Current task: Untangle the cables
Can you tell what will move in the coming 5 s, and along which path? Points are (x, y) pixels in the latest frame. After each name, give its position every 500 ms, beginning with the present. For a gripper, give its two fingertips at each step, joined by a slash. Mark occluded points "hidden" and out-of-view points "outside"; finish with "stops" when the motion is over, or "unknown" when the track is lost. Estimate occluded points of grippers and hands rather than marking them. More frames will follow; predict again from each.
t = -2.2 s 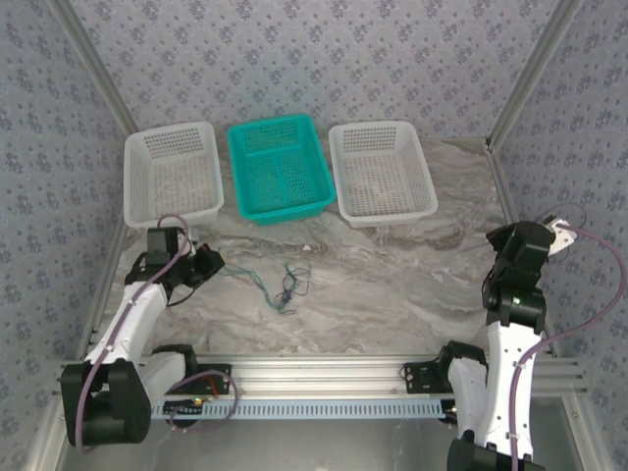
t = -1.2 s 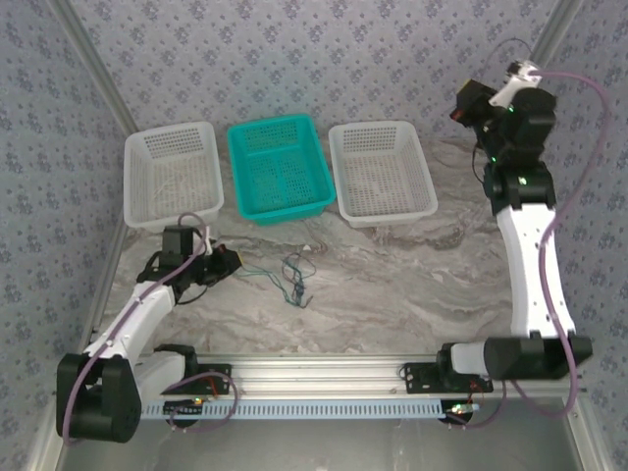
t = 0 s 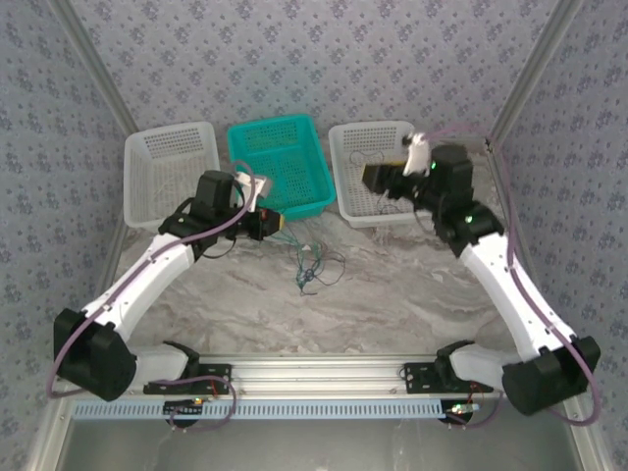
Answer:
purple cable: (320, 268) (326, 279) (332, 273) (345, 225) (358, 223) (369, 233) (380, 244) (403, 239) (449, 240) (478, 233) (440, 207)
purple cable: (316, 270) (323, 281) (327, 274) (326, 240) (326, 241) (327, 251) (328, 261) (334, 261) (393, 266) (472, 260) (444, 252)
green cable: (302, 258) (315, 269) (318, 263) (301, 244) (291, 246) (287, 255) (282, 263) (277, 263) (255, 264) (251, 260) (263, 262)
green cable: (304, 261) (316, 272) (319, 266) (303, 245) (294, 247) (289, 256) (285, 264) (280, 264) (257, 265) (254, 261) (266, 263)
robot's left gripper: (281, 220)/(282, 220) (299, 229)/(299, 229) (299, 225)/(299, 225) (271, 229)/(272, 229) (248, 238)/(248, 238) (240, 248)/(241, 248) (234, 247)/(234, 247) (222, 249)/(222, 249) (200, 259)/(201, 259) (203, 259)/(203, 259) (217, 257)/(230, 247)
robot's right gripper: (363, 168)/(381, 167) (302, 239)/(310, 235) (311, 226)/(311, 225) (371, 196)/(372, 196) (417, 203)/(417, 204) (453, 207)/(454, 208) (487, 207)/(488, 208) (519, 206)/(520, 207) (545, 198)/(546, 199) (515, 178)/(515, 178) (459, 131)/(460, 132)

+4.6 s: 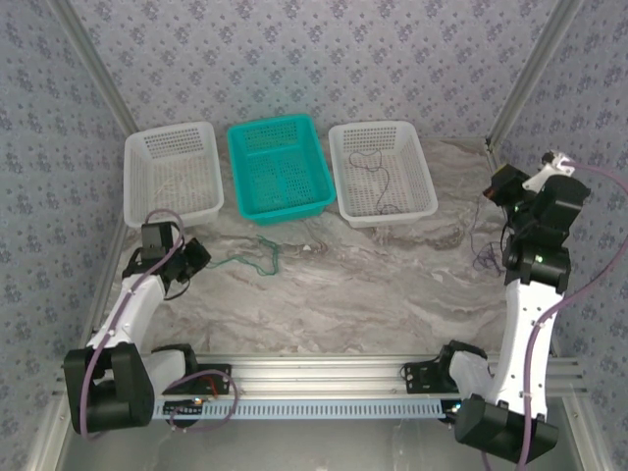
purple cable: (483, 231) (429, 201) (368, 192) (365, 196) (362, 200) (362, 203) (376, 210) (414, 215) (456, 209) (442, 162) (432, 137)
purple cable: (488, 258) (434, 250) (346, 255) (354, 256) (361, 257) (361, 259) (342, 258) (288, 261) (214, 272) (227, 269) (246, 263)
green cable: (251, 259) (266, 263) (259, 263) stops
green cable: (254, 260) (269, 264) stops
robot's left gripper: (206, 256)/(206, 256) (209, 258)/(228, 245) (249, 238)/(270, 236) (304, 242)/(326, 242) (333, 253)/(351, 250) (349, 253)/(357, 252) (340, 260)/(340, 260) (272, 238)/(272, 238) (205, 253)/(205, 253) (217, 249)/(217, 249) (237, 242)/(237, 242)
robot's right gripper: (503, 168)/(504, 168) (447, 126)/(448, 126) (396, 115)/(396, 115) (362, 131)/(363, 131) (362, 147)/(362, 147) (364, 149)/(365, 149) (383, 149)/(383, 149) (509, 161)/(510, 162) (524, 177)/(524, 178) (501, 102)/(502, 102) (452, 52)/(453, 52)

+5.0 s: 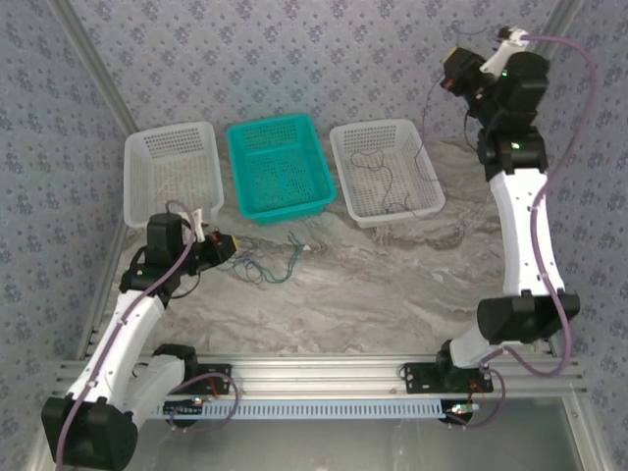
purple cable: (432, 137) (411, 161) (391, 184) (381, 191) stops
purple cable: (246, 263) (257, 249) (269, 235) (287, 216) (287, 215) (285, 214) (291, 208) (312, 195) (358, 165) (401, 82) (411, 95)
robot's left gripper: (236, 243)/(236, 243) (248, 232)/(248, 232) (259, 211)/(259, 211) (275, 189)/(275, 189) (279, 191)/(279, 191) (279, 191)/(279, 191) (242, 184)/(242, 184) (212, 199)/(212, 199) (252, 198)/(252, 198) (297, 179)/(310, 174) (271, 189)/(296, 188)
robot's right gripper: (453, 51)/(454, 52) (413, 103)/(415, 104) (392, 134)/(413, 141) (309, 217)/(328, 213) (295, 221)/(306, 219) (289, 221)/(294, 220) (324, 212)/(324, 212) (402, 199)/(402, 200) (422, 147)/(422, 148) (460, 8)/(460, 9) (437, 41)/(437, 41)

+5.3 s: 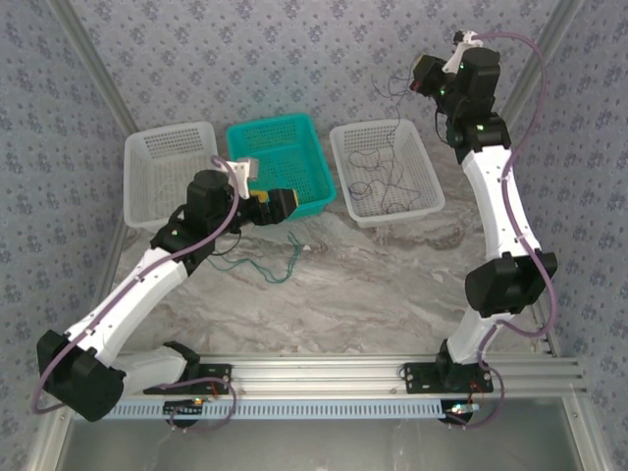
purple cable: (391, 128) (383, 173) (386, 184) stops
green cable: (259, 263) (259, 263) (259, 263) (259, 263) (259, 263) (255, 263) (250, 264) (255, 247) (263, 226) (265, 200) (266, 176)
green cable: (265, 263) (265, 263) (265, 263) (265, 263) (265, 263) (264, 268) (263, 273) (264, 282) (265, 292) (270, 294) (274, 294)
robot's left gripper: (267, 195)/(295, 195) (255, 199)/(285, 196) (217, 233)/(243, 214) (187, 281)/(200, 253) (194, 265)/(203, 247) (199, 247)/(199, 247) (212, 214)/(212, 214) (232, 211)/(232, 211) (225, 184)/(225, 184) (234, 130)/(234, 130) (243, 101)/(243, 101)
robot's right gripper: (422, 61)/(422, 61) (383, 141)/(390, 143) (369, 136)/(383, 139) (301, 198)/(315, 194) (302, 199)/(316, 196) (303, 199)/(317, 195) (285, 212)/(303, 205) (246, 263)/(263, 243) (274, 270)/(291, 250) (283, 257)/(300, 232) (323, 225)/(350, 206)

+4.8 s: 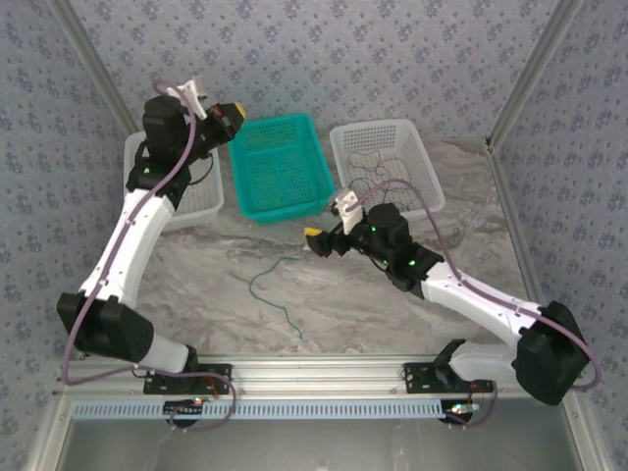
green cable: (274, 294) (274, 294) (274, 294) (274, 294) (274, 294) (270, 289) (274, 284) (280, 279) (284, 259) (282, 246) (271, 218)
robot's left gripper: (240, 109)/(240, 109) (256, 106)/(256, 106) (246, 120)/(258, 116) (224, 146)/(241, 144) (235, 222)/(254, 219) (246, 242)/(267, 238) (253, 266)/(278, 261) (260, 253)/(260, 253) (249, 232)/(249, 232) (199, 201)/(204, 194) (200, 195)/(223, 190)
robot's right gripper: (306, 229)/(330, 207) (337, 225)/(365, 208) (336, 230)/(364, 216) (292, 276)/(312, 254) (290, 337)/(297, 313) (300, 318)/(300, 317) (301, 307)/(302, 307) (311, 306)/(311, 305) (331, 278)/(332, 277) (350, 272)/(350, 271) (317, 189)/(318, 189)

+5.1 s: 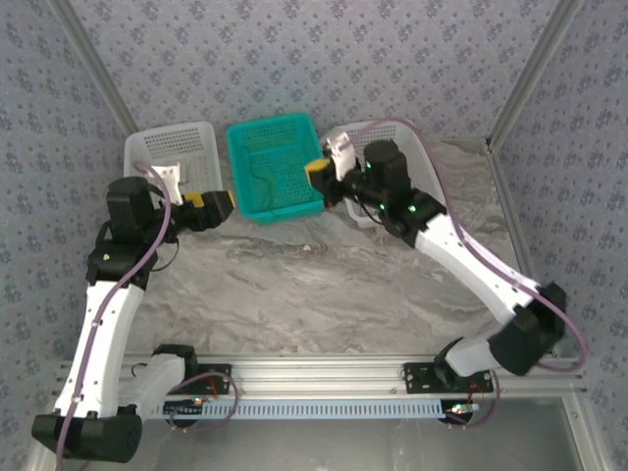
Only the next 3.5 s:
green cable: (269, 212) (260, 208) (240, 235) (266, 186) (275, 177) stops
robot's left gripper: (204, 197)/(230, 195) (206, 203)/(238, 204) (209, 204)/(241, 205) (201, 203)/(234, 204) (197, 207)/(231, 206) (175, 224)/(212, 213) (177, 238)/(212, 227) (171, 234)/(206, 227)
robot's right gripper: (308, 170)/(309, 170) (300, 164)/(300, 163) (276, 202)/(276, 202) (293, 137)/(294, 136) (290, 179)/(299, 173) (313, 163)/(330, 151) (400, 234)/(432, 228) (438, 233)/(471, 240)

